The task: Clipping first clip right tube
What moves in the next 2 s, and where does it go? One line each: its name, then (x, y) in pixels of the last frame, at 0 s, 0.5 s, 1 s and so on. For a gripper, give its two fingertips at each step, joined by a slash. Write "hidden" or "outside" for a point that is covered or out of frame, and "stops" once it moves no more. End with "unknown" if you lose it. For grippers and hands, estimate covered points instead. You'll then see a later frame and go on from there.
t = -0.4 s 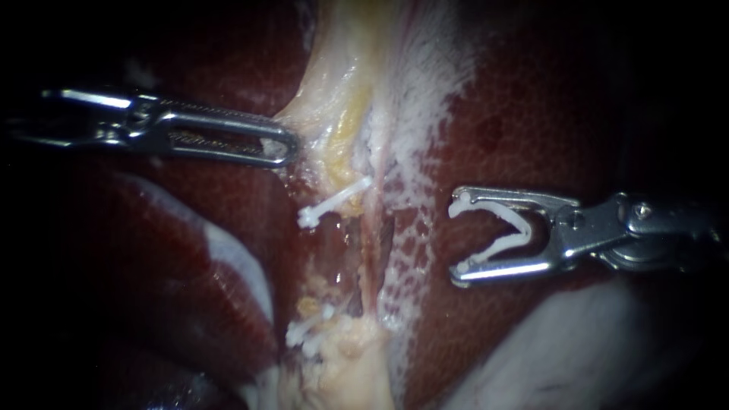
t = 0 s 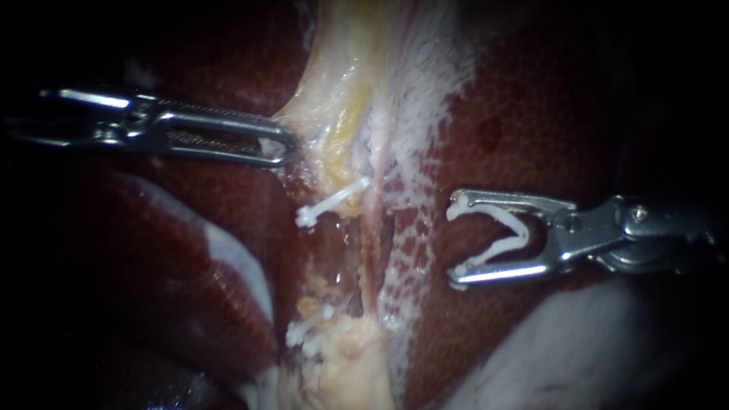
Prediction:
white surgical clip: (491, 236) (432, 287) (391, 284) (362, 285) (370, 316)
gallbladder tissue: (338, 100) (318, 82) stops
thin pink tube: (371, 248) (354, 243) (350, 243) (350, 243) (353, 254)
left gripper: (295, 145)/(292, 154) (251, 105)/(247, 115) stops
right gripper: (451, 197)/(449, 277) (401, 252)/(388, 325) (359, 251)/(348, 322) (333, 256)/(320, 326) (338, 288)/(327, 353)

